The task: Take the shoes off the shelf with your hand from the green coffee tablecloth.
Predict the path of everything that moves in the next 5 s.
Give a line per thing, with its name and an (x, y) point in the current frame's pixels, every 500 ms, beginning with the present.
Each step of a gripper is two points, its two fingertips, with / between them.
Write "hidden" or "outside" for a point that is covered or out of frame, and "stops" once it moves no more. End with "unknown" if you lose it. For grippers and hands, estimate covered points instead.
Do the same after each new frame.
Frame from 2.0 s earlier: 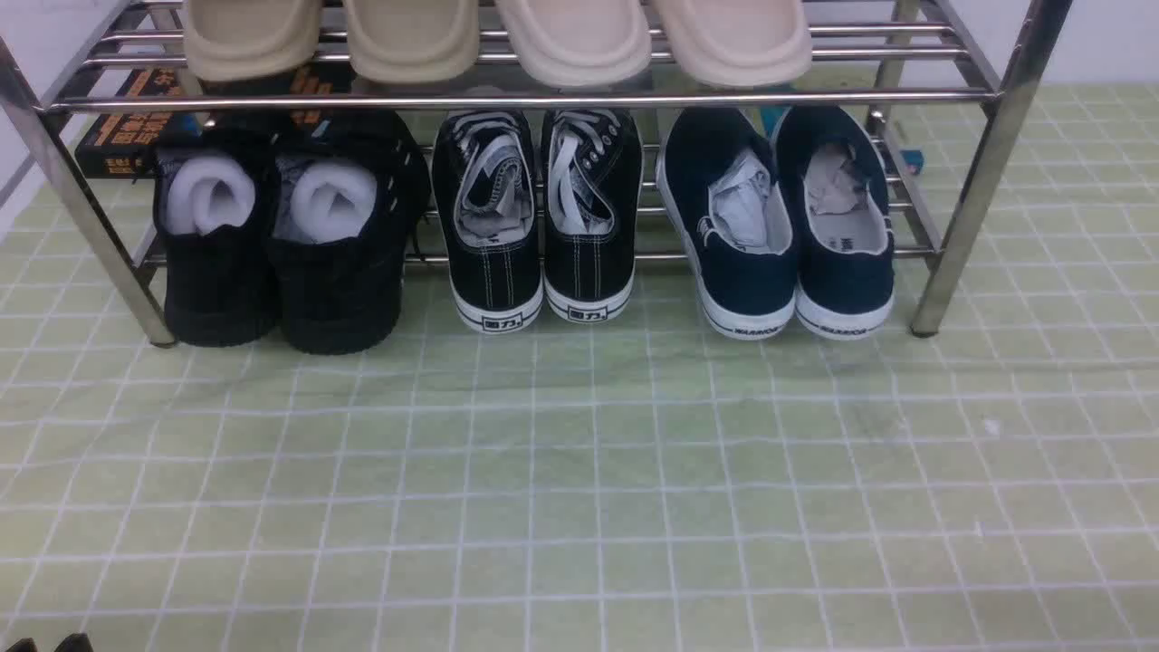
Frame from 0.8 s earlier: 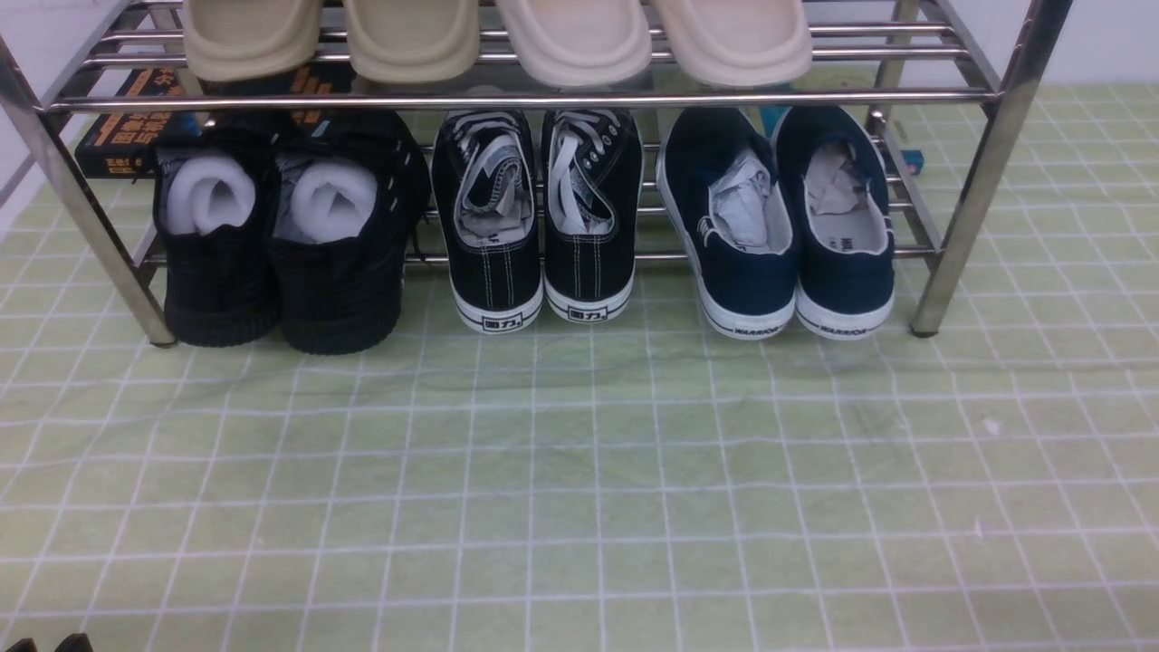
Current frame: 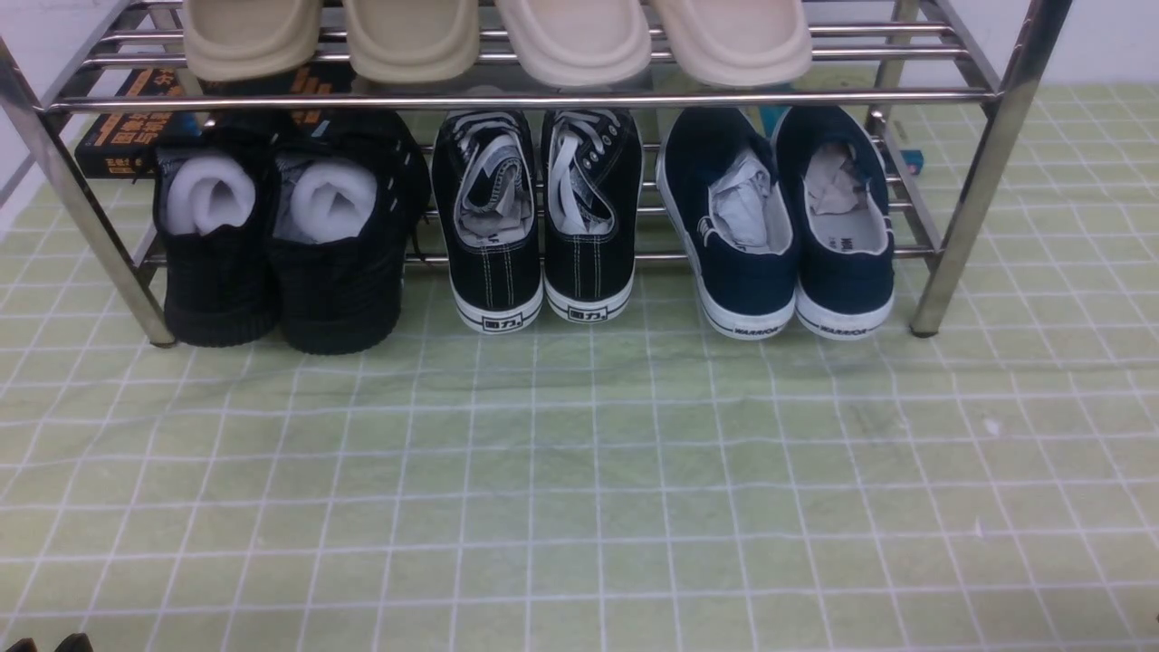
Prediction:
navy slip-on shoe: (730, 221) (730, 221) (730, 221) (730, 221) (730, 221) (730, 221) (730, 221) (730, 222) (732, 225) (745, 229) (749, 259)
robot's right gripper: outside outside outside (943, 411)/(946, 412) (800, 292)/(806, 289) (694, 285)/(742, 270) (678, 251)/(741, 228) (672, 269)/(729, 242) (699, 262)/(705, 260) (713, 249)/(719, 246) (740, 273)/(747, 271)

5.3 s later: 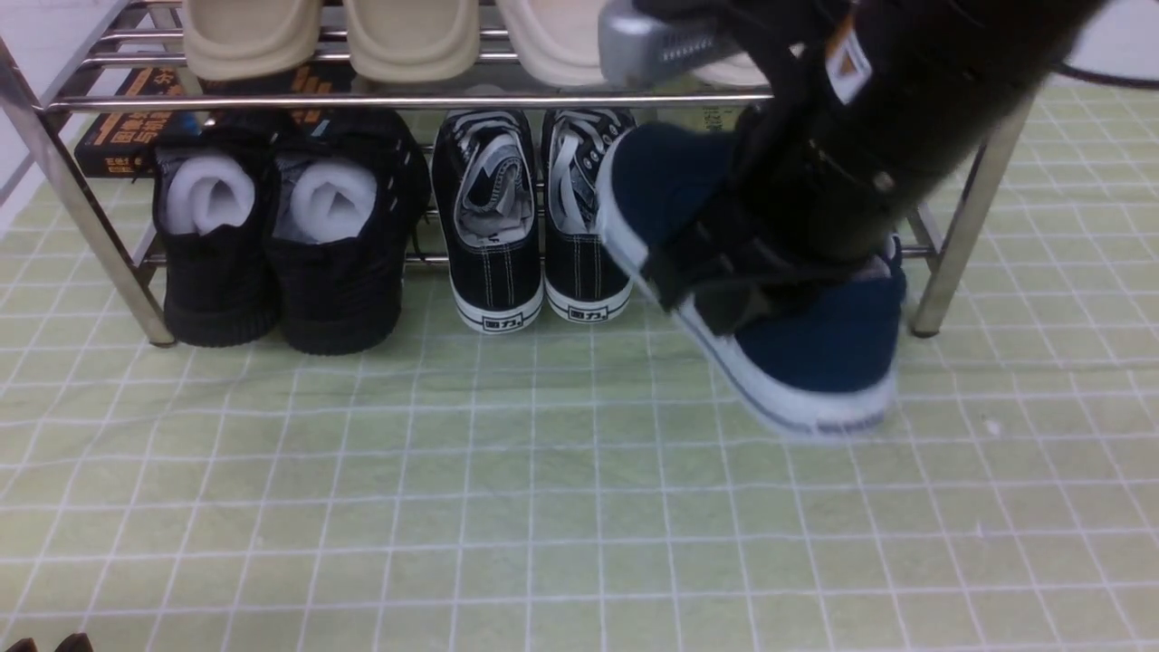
navy slip-on shoe: (751, 277) (851, 534) (628, 534) (665, 476) (671, 483) (677, 490) stops
navy slip-on shoe: (837, 225) (837, 225) (837, 225) (837, 225) (837, 225) (837, 225) (837, 225) (837, 225) (837, 225) (837, 225) (886, 243)
robot's right gripper: (717, 312)/(725, 308) (796, 593)/(806, 588) (578, 580)/(587, 575) (607, 529)/(617, 526) (614, 546)/(624, 542) (628, 527)/(642, 522) (605, 565)/(667, 547) (740, 339)/(771, 316) (814, 217)/(862, 208) (781, 245)/(822, 236) (864, 220)/(870, 220)

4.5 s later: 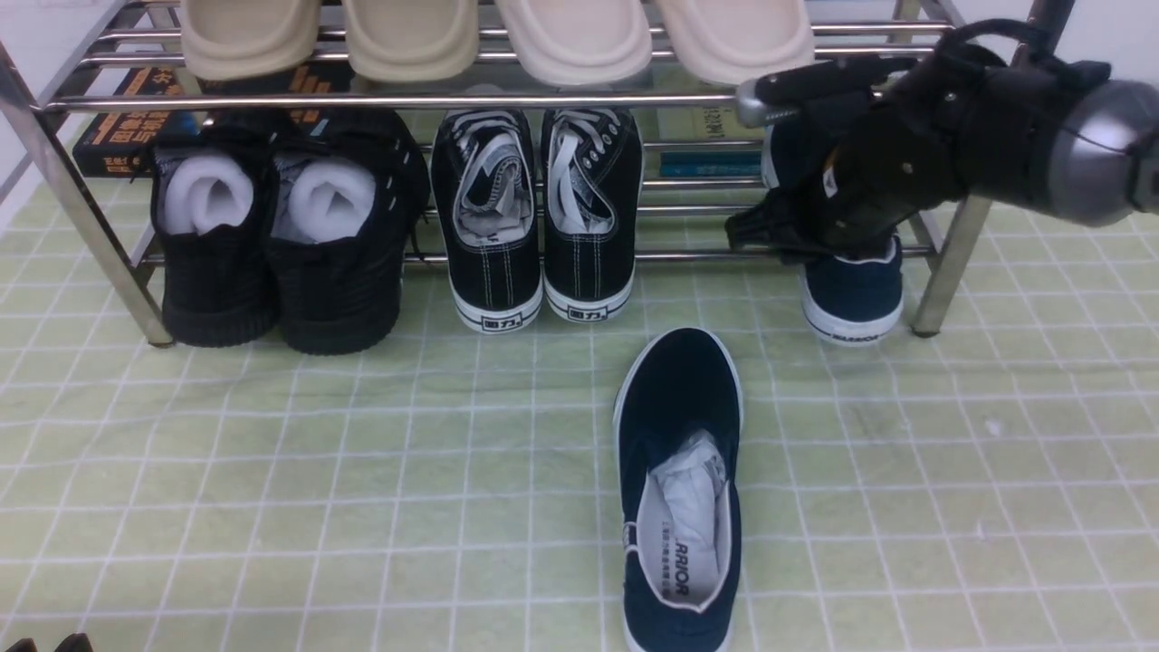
navy slip-on shoe: (837, 225) (886, 243) (978, 386) (933, 408) (887, 431) (853, 451) (860, 459) (856, 476) (815, 515) stops
robot's right gripper: (781, 245)/(822, 236) (864, 220)/(870, 220) (938, 369)/(944, 368) (822, 479)/(828, 478) (935, 464)/(944, 462) (814, 448)/(823, 446) (842, 416)/(853, 415) (820, 483)/(831, 481) (745, 546)/(787, 538) (798, 539)/(860, 508) (1062, 465)/(1072, 458)

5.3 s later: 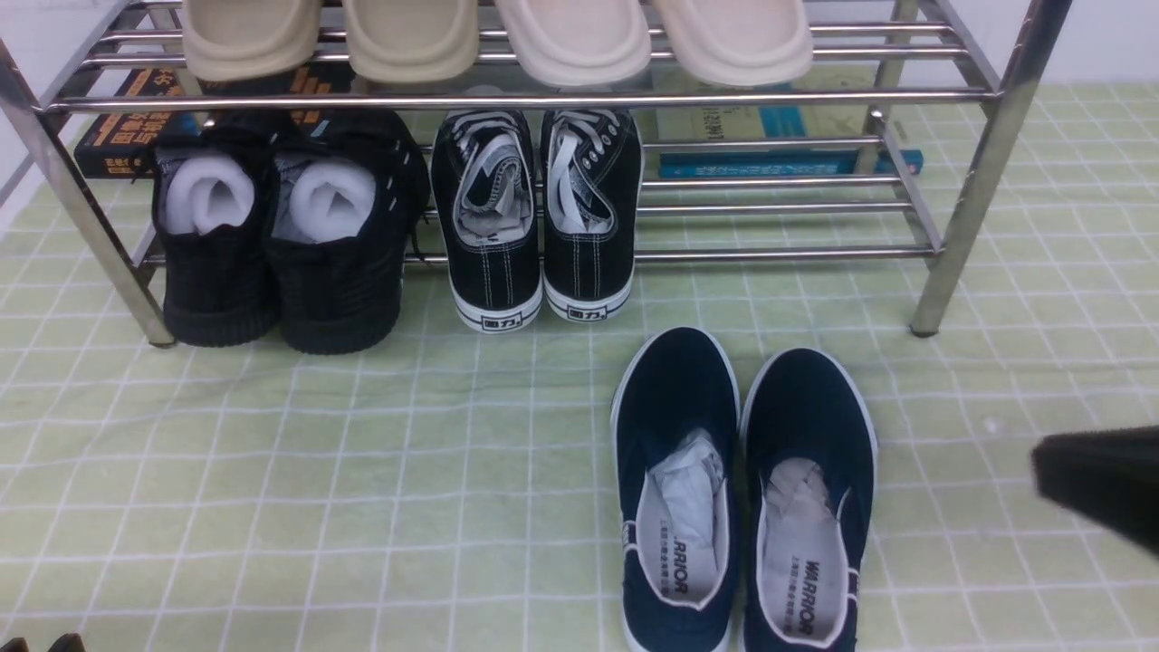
robot's right gripper: (1043, 475)/(1043, 475) (999, 501)/(1000, 501) (999, 503)/(1001, 501) (1016, 533)/(1019, 529) outside outside outside stops

